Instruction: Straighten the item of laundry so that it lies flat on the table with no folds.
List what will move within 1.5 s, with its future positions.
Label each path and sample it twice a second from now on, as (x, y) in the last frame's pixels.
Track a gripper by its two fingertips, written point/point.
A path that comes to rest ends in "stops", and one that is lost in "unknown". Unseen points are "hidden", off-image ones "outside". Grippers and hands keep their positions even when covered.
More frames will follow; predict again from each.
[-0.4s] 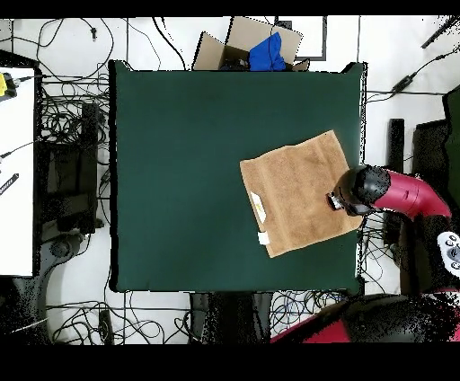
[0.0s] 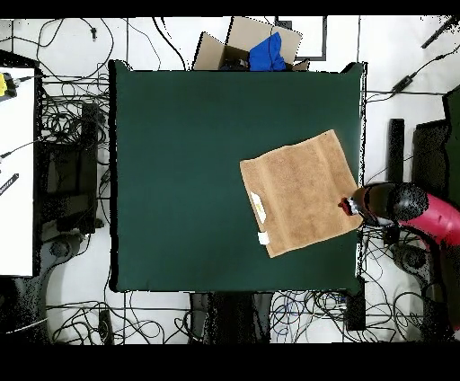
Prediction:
gripper: (338, 203)/(349, 199) (344, 212)/(355, 207) (340, 210)/(351, 205) (338, 207)/(350, 202)

